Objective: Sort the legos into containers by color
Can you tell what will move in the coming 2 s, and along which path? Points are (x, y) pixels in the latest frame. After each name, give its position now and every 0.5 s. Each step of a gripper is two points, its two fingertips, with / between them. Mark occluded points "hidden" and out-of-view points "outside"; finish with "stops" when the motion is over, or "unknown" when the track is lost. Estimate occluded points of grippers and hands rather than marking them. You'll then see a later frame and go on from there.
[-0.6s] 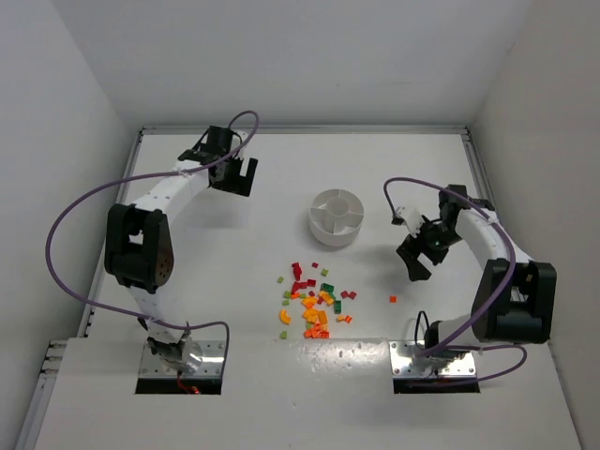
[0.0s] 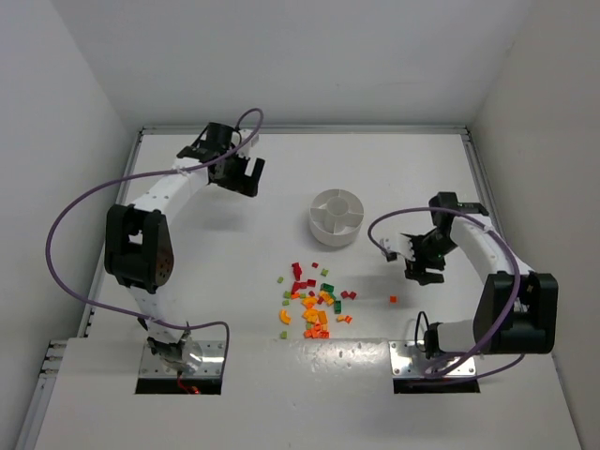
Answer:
robot's left gripper: (230, 183)/(257, 193) (234, 182)/(259, 191) (235, 191)/(259, 196) stops
robot's right gripper: (420, 284)/(415, 261) (410, 292)/(401, 279) (407, 312)/(397, 299) (404, 309)/(393, 293) (398, 311)/(387, 295)

